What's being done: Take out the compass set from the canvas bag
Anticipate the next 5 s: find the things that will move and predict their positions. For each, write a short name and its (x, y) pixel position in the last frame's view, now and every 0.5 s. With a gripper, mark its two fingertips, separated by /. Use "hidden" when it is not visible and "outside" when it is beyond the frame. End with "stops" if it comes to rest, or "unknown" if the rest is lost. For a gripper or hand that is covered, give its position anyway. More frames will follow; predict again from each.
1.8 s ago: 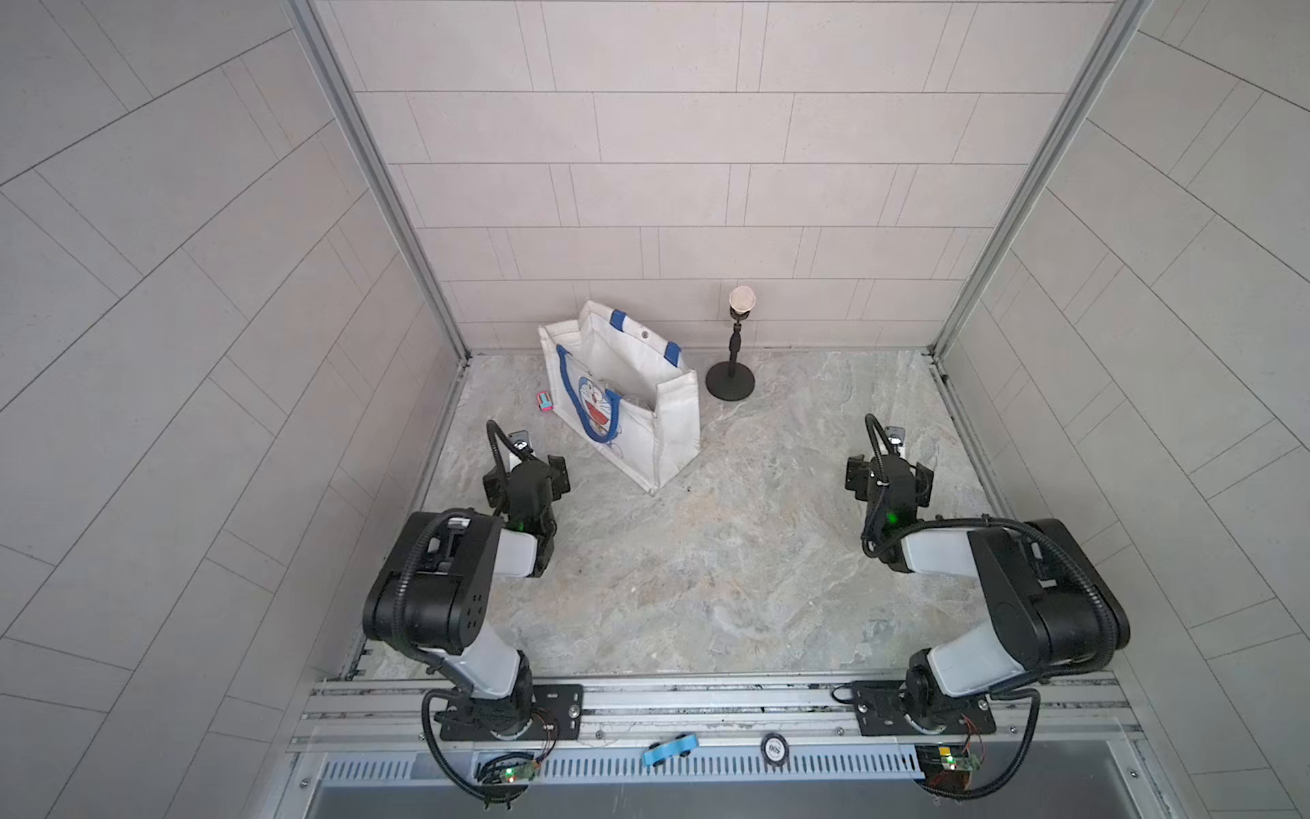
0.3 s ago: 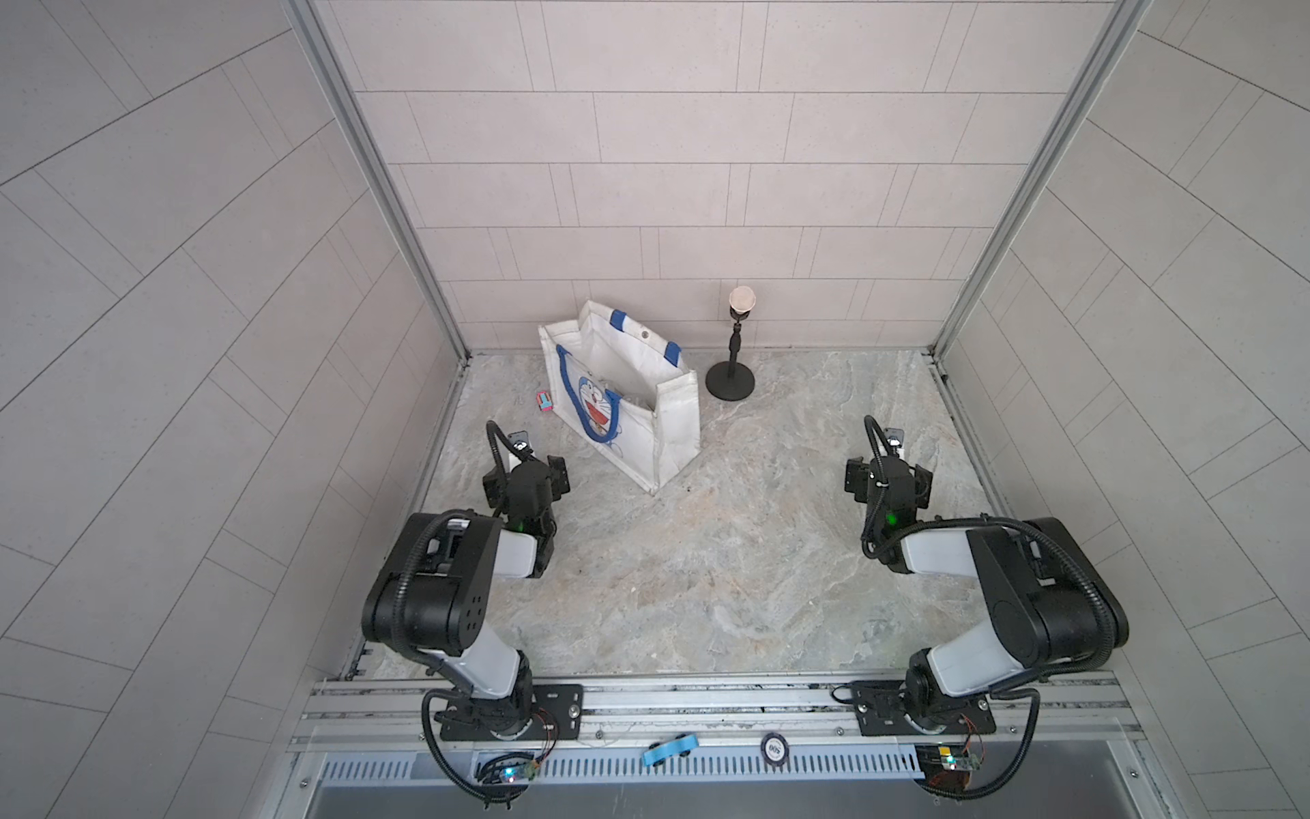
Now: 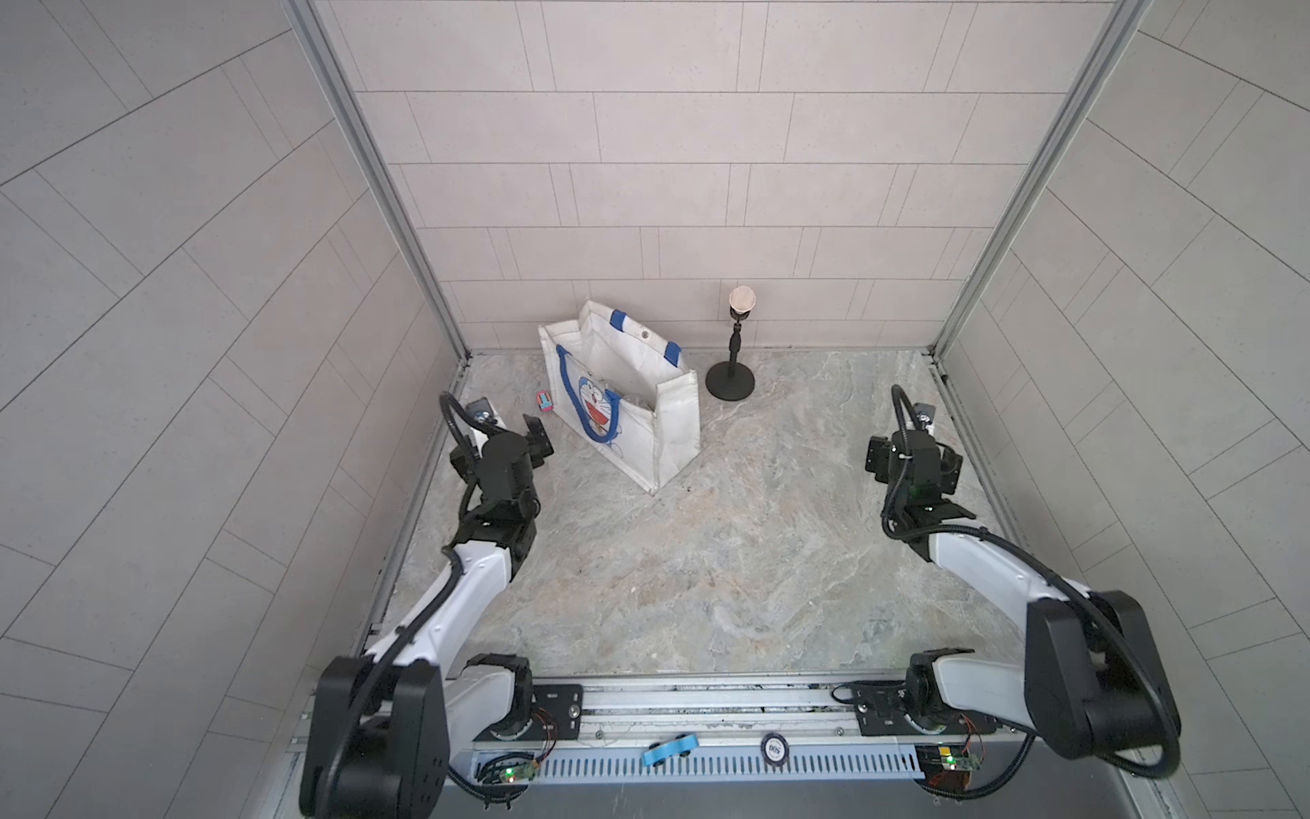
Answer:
white canvas bag with blue handles: (624, 397) (624, 397) (624, 397) (628, 396) (636, 392) (685, 443) (723, 500) (714, 498) (701, 489) (716, 509) (724, 511)
left gripper: (463, 450)/(536, 420) (491, 369)/(538, 379) (600, 401)/(626, 373) (597, 392)/(615, 374) (598, 365)/(607, 356) (646, 400)/(653, 396) (684, 457)/(690, 452) (692, 470)/(698, 466) (696, 479)/(702, 475) (729, 487)/(735, 483) (734, 477)/(741, 473)
right gripper: (876, 440)/(954, 455) (937, 448)/(968, 422) (882, 434)/(901, 403) (864, 428)/(880, 394) (848, 425)/(858, 393) (805, 427)/(807, 406) (760, 473)/(765, 455) (734, 494)/(739, 477) (725, 486)/(726, 471) (737, 487)/(740, 471) (729, 481)/(736, 464)

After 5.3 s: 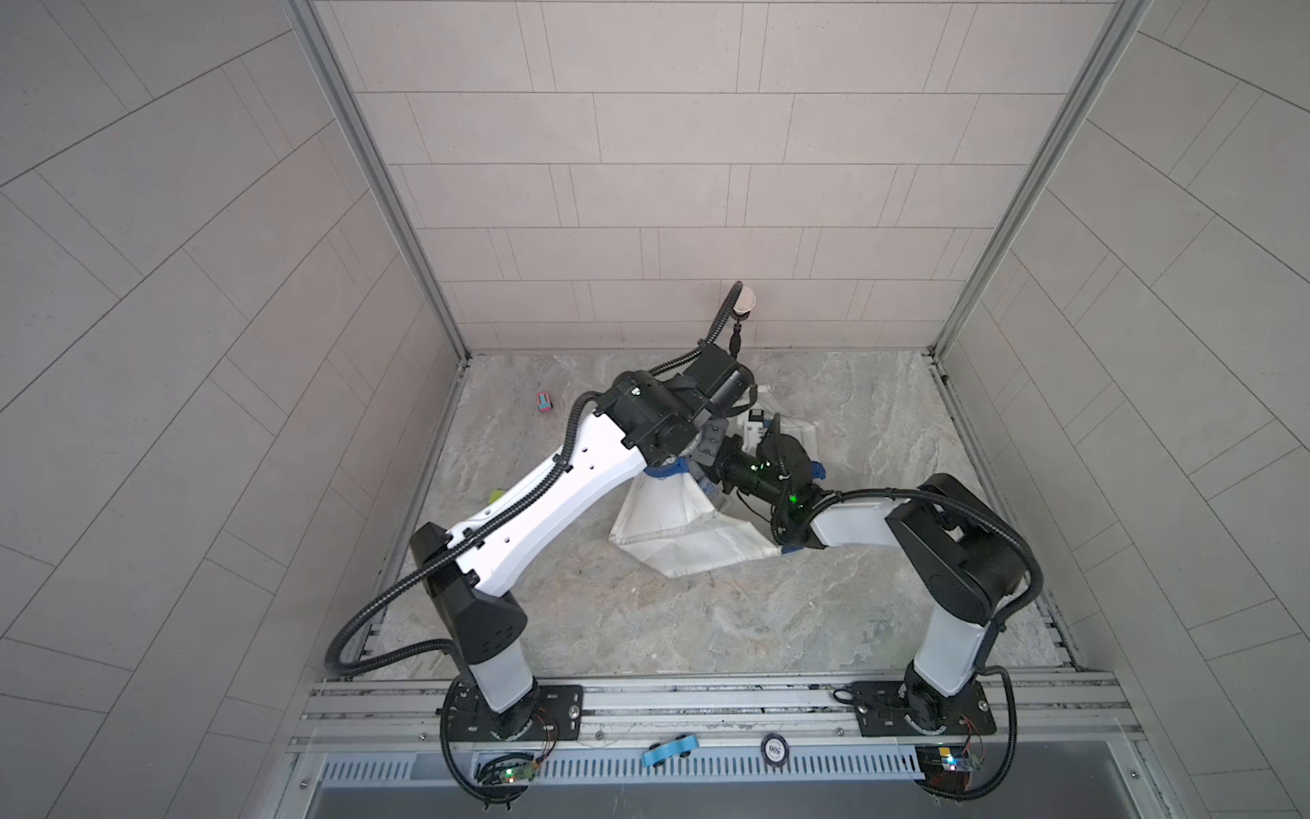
left gripper: (694, 463)/(700, 459) (684, 475)/(690, 471) (703, 472)/(710, 468) (718, 480)/(725, 476) (720, 478)/(726, 474) (739, 460)/(745, 456) (739, 463)/(745, 459) (741, 463)/(748, 459) (744, 463)/(750, 459) (739, 463)/(745, 459) (719, 463)/(725, 459)
right gripper: (706, 471)/(714, 455) (718, 463)/(720, 455) (727, 465)/(731, 454) (733, 475)/(738, 460) (743, 463)/(748, 450) (752, 467)/(758, 456) (768, 481)/(774, 471) (756, 485)/(762, 474) (744, 490)/(750, 478) (749, 498)/(753, 482) (755, 516)/(757, 502)

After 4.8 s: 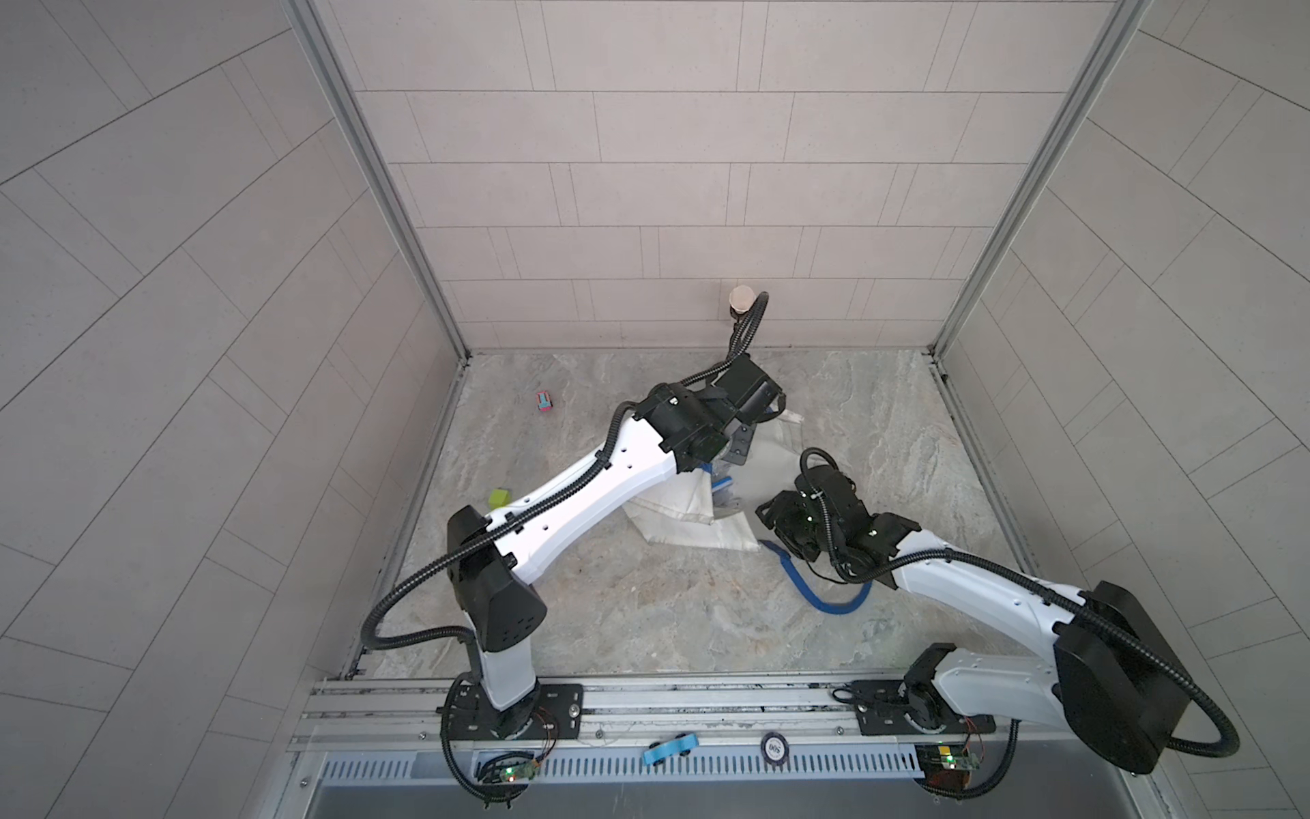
pink compass set in clear case: (729, 504) (730, 505) hidden hidden (751, 481) (810, 472) (831, 459) (823, 457) (819, 457) hidden (819, 457)
right gripper: (759, 518)/(762, 504) (745, 512)/(748, 497) (733, 504)/(736, 492) (732, 489)/(734, 482) (768, 463)/(770, 457) (832, 452)/(834, 446) (851, 438)/(854, 432) (856, 430)/(855, 417) (809, 451)/(808, 436) (728, 488)/(729, 473) (711, 475)/(716, 457)

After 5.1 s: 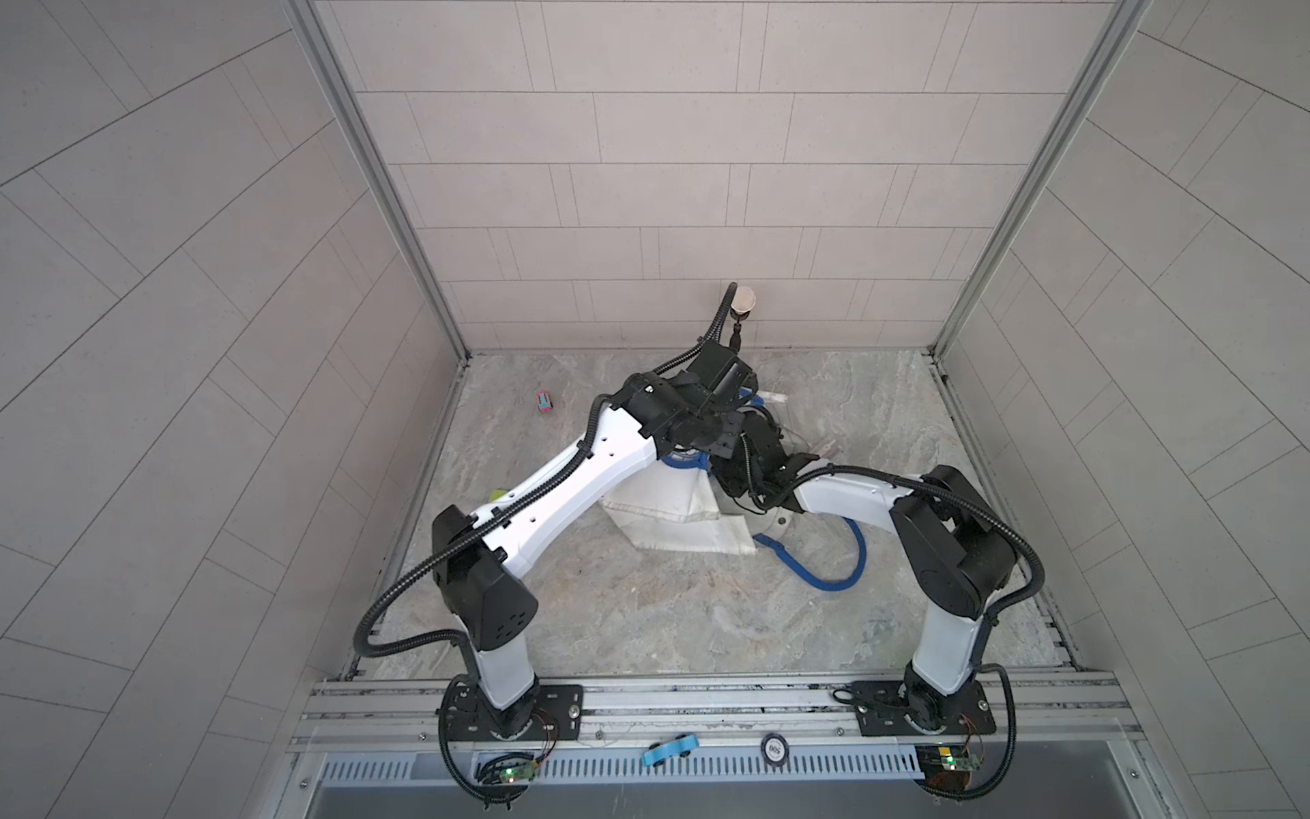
white canvas bag with blue handles: (712, 479) (709, 476) (705, 475) (698, 475) (700, 477) (696, 483) (681, 482) (674, 473) stops
blue compass set in clear case: hidden hidden hidden (700, 483) (700, 483) hidden hidden (680, 455) (720, 428) (790, 406) (819, 407)
left gripper: (706, 457)/(712, 452) (705, 461)/(711, 457) (698, 464)/(704, 460) (690, 463)/(696, 459) (690, 465)/(696, 461) (702, 463)/(708, 459) (675, 458)/(681, 454) (656, 455)/(662, 451) stops
right gripper: (708, 473)/(714, 455) (704, 473)/(710, 455) (707, 471)/(715, 453) (712, 461)/(723, 440) (714, 467)/(723, 444) (694, 467)/(700, 450) (682, 457)/(686, 447) (684, 432)/(689, 425) (730, 409)/(734, 402) (804, 389)/(808, 383) (831, 396)/(835, 390)

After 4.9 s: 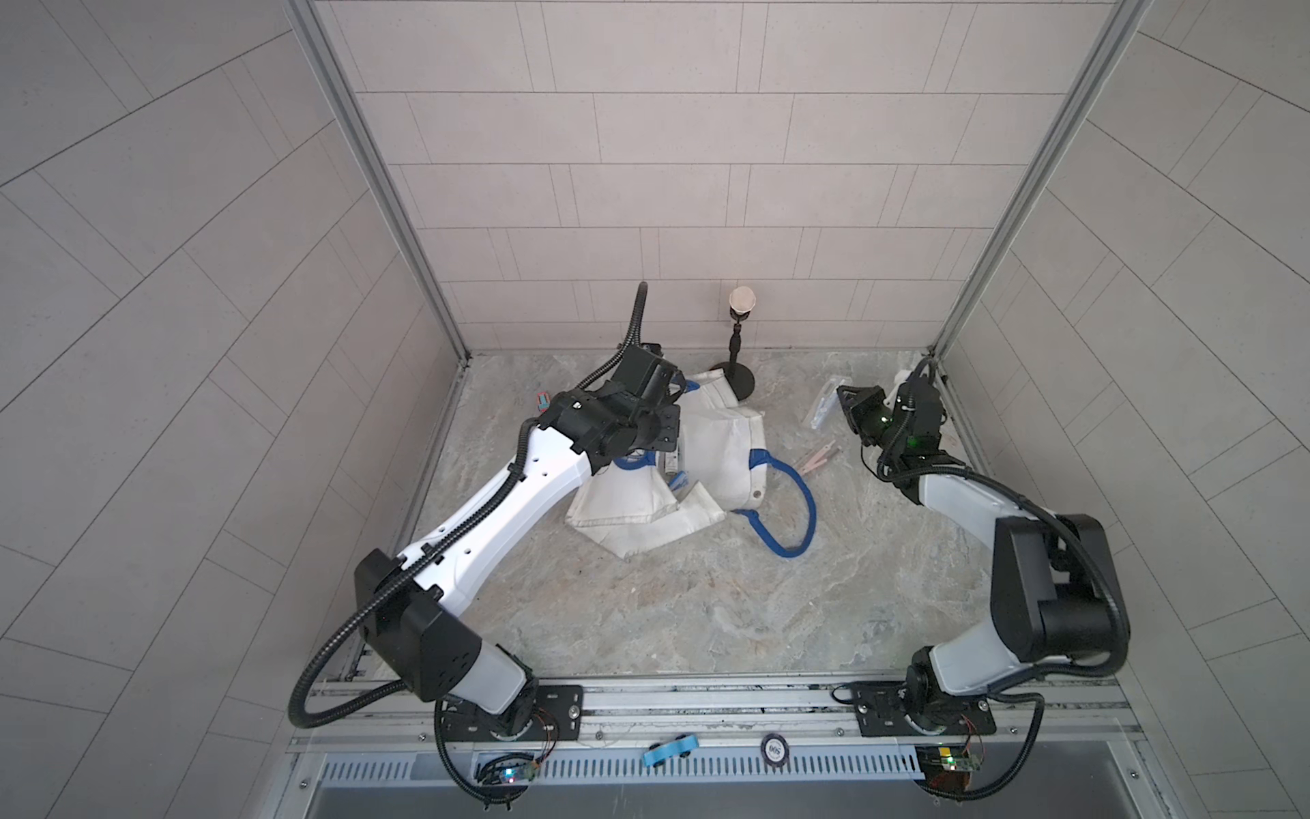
blue compass set in clear case: (825, 401) (794, 432) stops
left gripper: (653, 452)/(659, 448) (655, 452)/(661, 448) (661, 450)/(667, 446) (668, 450)/(674, 446) (671, 443)/(677, 439) (676, 456)/(683, 451) (678, 460)/(684, 456) stops
right gripper: (837, 391)/(841, 385) (806, 418)/(809, 409) (811, 422)/(811, 407) (738, 460)/(738, 447) (695, 525)/(693, 509) (708, 518)/(708, 501) (712, 494)/(712, 480) (719, 489)/(717, 473) (711, 509)/(707, 493) (694, 513)/(692, 495) (682, 512)/(683, 493)

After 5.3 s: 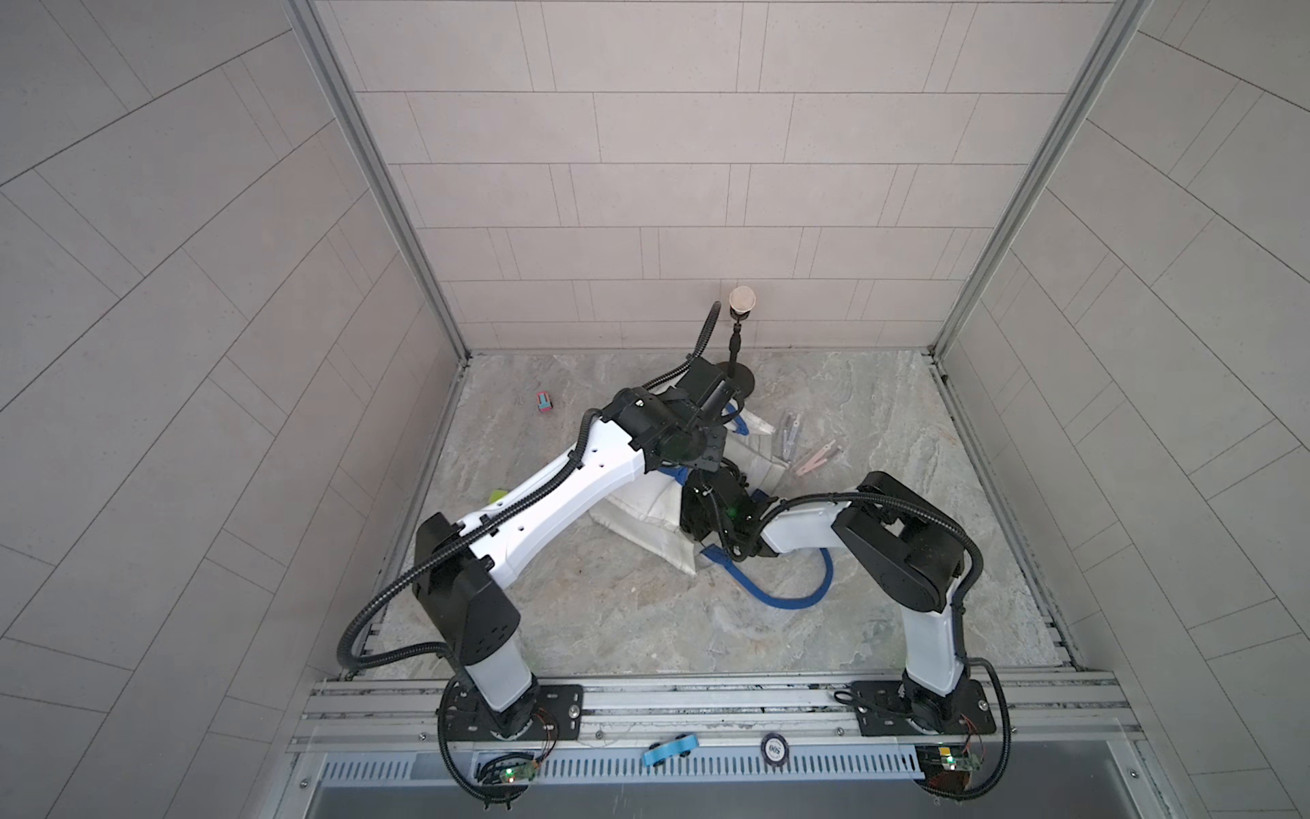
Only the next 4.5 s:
green compass set in clear case: hidden hidden (748, 489) (844, 495) (839, 490) stops
right gripper: (680, 512)/(682, 493) (699, 486)/(702, 477) (762, 474)/(764, 466) (855, 482)/(857, 473) (850, 483)/(848, 472) (878, 469)/(858, 446) (774, 498)/(759, 477) (704, 517)/(693, 495) (688, 516)/(678, 492) (679, 510)/(672, 487)

